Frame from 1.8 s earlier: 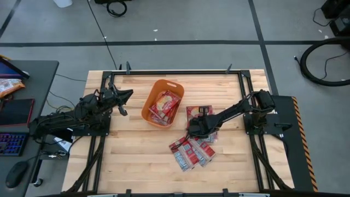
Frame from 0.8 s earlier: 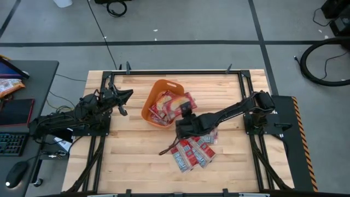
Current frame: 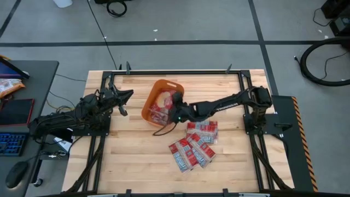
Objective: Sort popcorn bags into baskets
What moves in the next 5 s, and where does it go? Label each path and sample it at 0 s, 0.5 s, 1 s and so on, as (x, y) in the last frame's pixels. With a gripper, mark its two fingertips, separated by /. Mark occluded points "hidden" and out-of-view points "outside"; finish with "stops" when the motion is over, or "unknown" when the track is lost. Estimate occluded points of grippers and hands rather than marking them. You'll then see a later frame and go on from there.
red popcorn bag: (202, 135) (202, 135) (203, 136) (204, 137) (206, 141) (203, 140) (202, 120) (194, 100) (174, 96) (161, 101) (162, 101)
red popcorn bag: (203, 129) (203, 129) (206, 130) (207, 131) (208, 134) (205, 135) (206, 127) (207, 122) stops
red popcorn bag: (184, 155) (184, 155) (183, 156) (183, 156) (182, 157) (179, 160) stops
robot's right gripper: (174, 104)/(172, 100) (189, 127)/(189, 122) (201, 133)/(201, 128) (205, 130)/(206, 125) (209, 139)/(210, 134) (206, 136)/(206, 135) (209, 125)/(209, 124) (199, 94)/(199, 94) (175, 89)/(175, 89) (162, 96)/(162, 96) (178, 104)/(177, 102)

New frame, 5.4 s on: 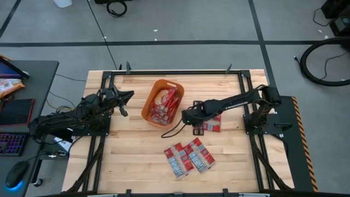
red popcorn bag: (207, 122) (207, 122) (207, 121) (208, 119) (205, 119) (198, 117) (188, 111) (175, 107) (162, 102) (162, 104) (161, 105)
robot's right gripper: (194, 123)/(194, 119) (202, 132)/(202, 128) (206, 133)/(206, 127) (208, 128)/(208, 127) (207, 125)/(207, 125) (198, 118)/(198, 118) (189, 106)/(189, 106) (172, 101)/(172, 101) (169, 101)/(169, 101) (165, 95)/(164, 95) (162, 96)/(161, 95)

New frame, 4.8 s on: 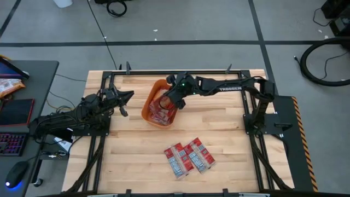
orange basket: (163, 103) (163, 103) (163, 105) (165, 113) (166, 115) stops
red popcorn bag: (166, 105) (166, 105) (166, 107) (168, 115) (169, 117) stops
red popcorn bag: (164, 102) (164, 102) (164, 103) (165, 112) (166, 114) stops
red popcorn bag: (200, 155) (200, 155) (200, 155) (200, 155) (200, 155) (200, 155) (207, 152) (215, 149) (214, 145) (212, 135) (209, 126)
red popcorn bag: (179, 160) (179, 160) (179, 160) (179, 160) (179, 160) (179, 160) (188, 145) (199, 127) (198, 124) (195, 122) (192, 120)
red popcorn bag: (167, 107) (167, 107) (168, 109) (171, 117) (172, 119) stops
robot's right gripper: (163, 95)/(163, 95) (161, 88)/(161, 85) (168, 120)/(167, 117) (173, 137)/(172, 134) (175, 151)/(174, 148) (182, 161)/(182, 160) (191, 147)/(191, 146) (205, 121)/(205, 120) (203, 138)/(203, 138) (217, 144)/(217, 144) (206, 115)/(206, 115)

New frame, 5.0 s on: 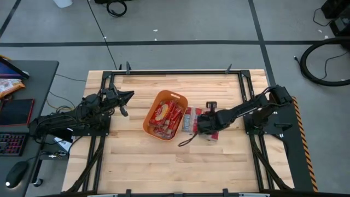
robot's right gripper: (206, 115)/(206, 115) (212, 123)/(212, 120) (218, 120)/(220, 115) (216, 131)/(219, 128) (213, 129)/(216, 127) (215, 126)/(215, 126) (210, 123)/(211, 122) (209, 126)/(210, 120) (209, 122)/(209, 116) (211, 122)/(209, 117) (206, 123)/(205, 118)

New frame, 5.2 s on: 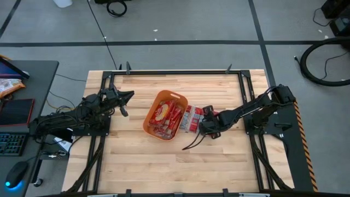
red popcorn bag: (207, 123) (205, 128) (205, 130) (205, 129) (205, 127) (197, 123) (176, 117) (169, 116) (166, 117) (162, 118) (161, 116)
robot's right gripper: (206, 124)/(205, 118) (200, 136)/(200, 130) (199, 148)/(198, 143) (202, 143)/(202, 140) (202, 139)/(202, 139) (191, 126)/(191, 126) (172, 111)/(172, 111) (157, 115)/(157, 115) (157, 124)/(157, 124) (162, 106)/(162, 106) (167, 100)/(167, 97)

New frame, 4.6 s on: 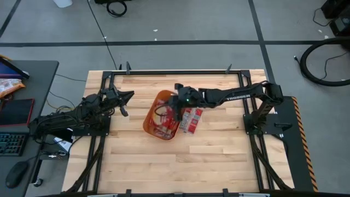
red popcorn bag: (162, 117) (160, 116) (158, 115) (158, 115) (158, 115) (157, 115) (153, 114) stops
red popcorn bag: (191, 119) (191, 119) (191, 119) (191, 119) (191, 119) (189, 119) (185, 119) (181, 128) (179, 135) stops
robot's right gripper: (164, 103)/(164, 103) (168, 98)/(169, 95) (183, 119)/(183, 116) (201, 127)/(200, 123) (198, 126)/(197, 122) (196, 123)/(195, 120) (192, 122)/(192, 122) (183, 122)/(183, 122) (178, 124)/(178, 123) (190, 140)/(189, 137) (190, 142)/(188, 137)

